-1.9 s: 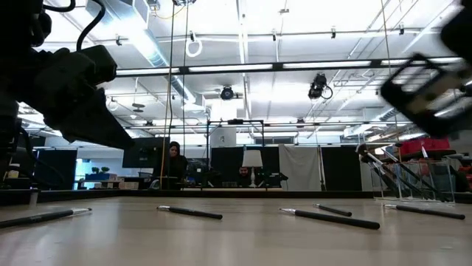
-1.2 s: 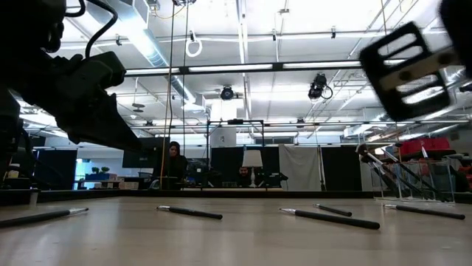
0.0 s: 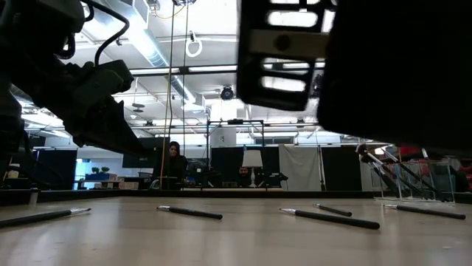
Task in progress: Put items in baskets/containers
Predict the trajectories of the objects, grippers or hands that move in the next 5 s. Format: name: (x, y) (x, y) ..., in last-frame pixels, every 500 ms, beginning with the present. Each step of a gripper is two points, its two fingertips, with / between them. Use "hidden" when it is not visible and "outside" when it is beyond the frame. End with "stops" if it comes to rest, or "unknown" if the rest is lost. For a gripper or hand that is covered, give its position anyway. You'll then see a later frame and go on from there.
slim black makeup brush: hidden hidden hidden hidden hidden (274, 245) (232, 203) (227, 203) (239, 205) stops
right gripper: outside outside outside outside (324, 262)/(352, 262) (279, 238)/(289, 240) (279, 218)/(285, 219) (276, 207)/(280, 207) (276, 188)/(279, 186) (238, 175)/(241, 177) (224, 191)/(221, 188)

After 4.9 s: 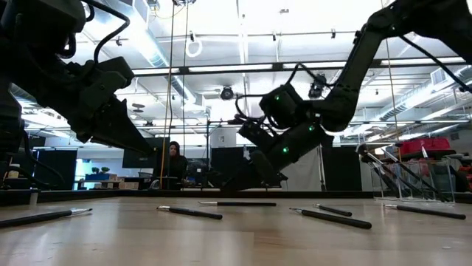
slim black makeup brush: (238, 204) (238, 204) (239, 204) (235, 185) (227, 153) (233, 170) (245, 203) (245, 205) (245, 206) (244, 203) (236, 173)
left gripper: (152, 151)/(146, 154) (152, 151)/(146, 154) (146, 154)/(140, 158) (145, 154)/(139, 158) (172, 149)/(166, 154) (196, 158)/(188, 163) (195, 169)/(187, 173) (193, 169)/(186, 173) (191, 168)/(184, 173) (189, 165)/(182, 171) (189, 154)/(182, 160)
right gripper: (224, 188)/(221, 186) (221, 199)/(221, 197) (220, 205)/(221, 202) (217, 184)/(219, 181) (214, 149)/(216, 147) (218, 166)/(219, 163) (223, 200)/(224, 197) (223, 203)/(225, 200) (223, 205)/(225, 202) (222, 203)/(224, 200) (218, 170)/(219, 167)

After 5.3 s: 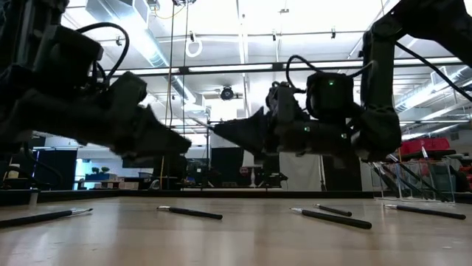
slim black makeup brush: (225, 136) (227, 128) (228, 126) (228, 127) (228, 127) (227, 126) (228, 131) (232, 136) (247, 135) (263, 133) (270, 138)
left gripper: (190, 143)/(184, 150) (212, 104)/(209, 114) (207, 109)/(204, 117) (205, 112)/(203, 118) (206, 111)/(204, 116) (212, 103)/(210, 108) (212, 106)/(210, 111) (216, 107)/(214, 112) (238, 100)/(235, 105) (260, 94)/(256, 98) (265, 85)/(262, 91)
right gripper: (212, 130)/(214, 127) (211, 119)/(212, 116) (211, 117)/(212, 114) (211, 118)/(213, 115) (212, 118)/(213, 115) (211, 116)/(213, 113) (217, 124)/(220, 122) (243, 143)/(246, 149) (246, 132)/(250, 137) (250, 121)/(254, 126) (257, 129)/(260, 133)

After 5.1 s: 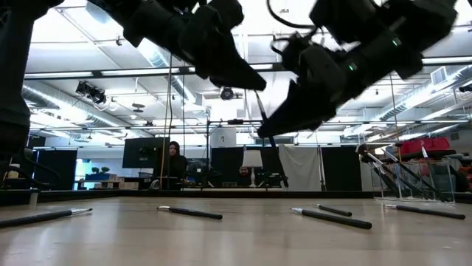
slim black makeup brush: (271, 139) (312, 118) (355, 112) (394, 131) (412, 153) (414, 163) (410, 167) (406, 171) stops
left gripper: (265, 83)/(262, 89) (240, 95)/(237, 104) (222, 103)/(220, 113) stops
right gripper: (259, 132)/(262, 135) (303, 108)/(306, 111) (347, 103)/(350, 105) (384, 124)/(388, 126) (400, 144)/(404, 146) (401, 157)/(405, 158) (399, 151)/(406, 151) (376, 124)/(386, 125) (333, 88)/(339, 90) (329, 114)/(336, 116) (377, 174)/(380, 169)

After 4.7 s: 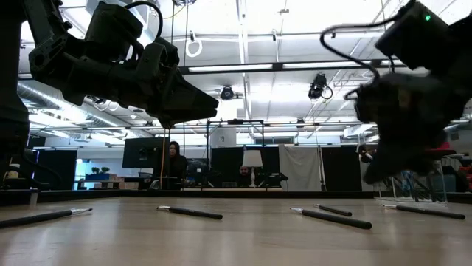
slim black makeup brush: (425, 211) (425, 211) (425, 211) (424, 210) (423, 210) (408, 192) (373, 148) (321, 81) (301, 42) (300, 33) (297, 46)
left gripper: (218, 103)/(216, 114) (219, 103)/(216, 114) (219, 103)/(216, 114) (219, 103)/(216, 114) (219, 103)/(216, 114) (219, 102)/(216, 113) (218, 100)/(217, 111) (233, 79)/(234, 94) (264, 24)/(264, 43) (272, 10)/(272, 23) (273, 20)/(273, 27)
right gripper: (366, 180)/(375, 177) (384, 170)/(383, 163) (385, 177)/(394, 177) (391, 189)/(397, 187) (397, 200)/(401, 198) (386, 190)/(388, 186) (348, 146)/(350, 143) (298, 75)/(300, 72) (276, 30)/(277, 26) (273, 19)/(275, 14) (278, 28)/(280, 26)

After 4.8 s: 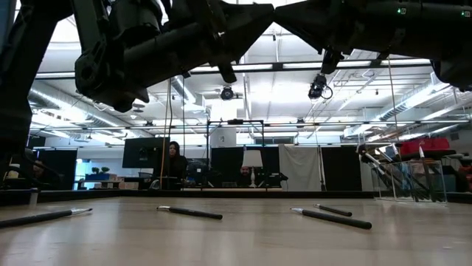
slim black makeup brush: (301, 33) (292, 66) (283, 100) (277, 117) (277, 110) (285, 120) (320, 101) (357, 82) (366, 95) (376, 119) (386, 139)
left gripper: (274, 9)/(274, 16) (273, 36)/(272, 42) (272, 62)/(270, 69) (273, 76)/(270, 82) (275, 70)/(272, 75) (279, 61)/(275, 69) (265, 77)/(265, 90) (244, 90)/(243, 103) (240, 91)/(239, 105) stops
right gripper: (274, 17)/(276, 12) (285, 45)/(286, 48) (296, 72)/(297, 84) (294, 90)/(295, 104) (271, 93)/(274, 100) (274, 104)/(277, 109) (315, 88)/(318, 91) (354, 72)/(357, 76) (362, 85)/(364, 88) (370, 110)/(373, 113) (378, 132)/(382, 134)

